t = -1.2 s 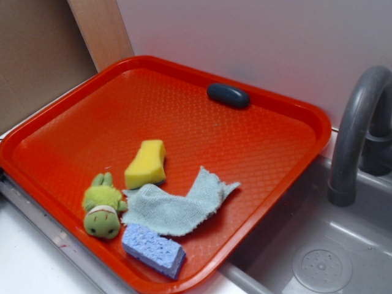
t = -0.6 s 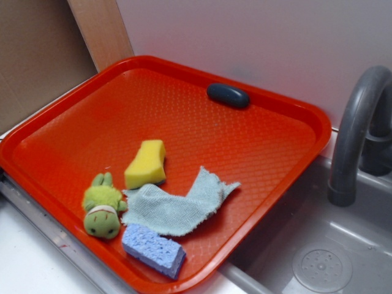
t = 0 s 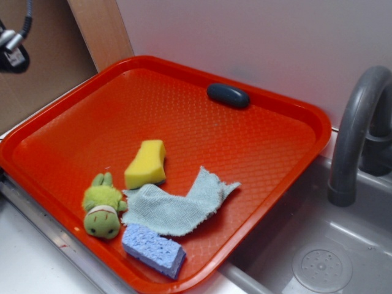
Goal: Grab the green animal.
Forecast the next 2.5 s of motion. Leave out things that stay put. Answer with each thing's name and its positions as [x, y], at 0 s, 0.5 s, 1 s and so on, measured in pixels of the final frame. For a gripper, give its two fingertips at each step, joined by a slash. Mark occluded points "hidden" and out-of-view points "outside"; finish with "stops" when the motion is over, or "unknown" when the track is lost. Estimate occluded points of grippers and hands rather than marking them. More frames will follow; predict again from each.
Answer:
green plush animal: [103, 208] [103, 208] [103, 208] [93, 192] [77, 165] [64, 143]
robot's right gripper: outside/[21, 71] [44, 137]/[77, 138] [86, 182]/[121, 187] [102, 208]/[139, 215] [100, 201]/[127, 208] [75, 121]/[90, 126]

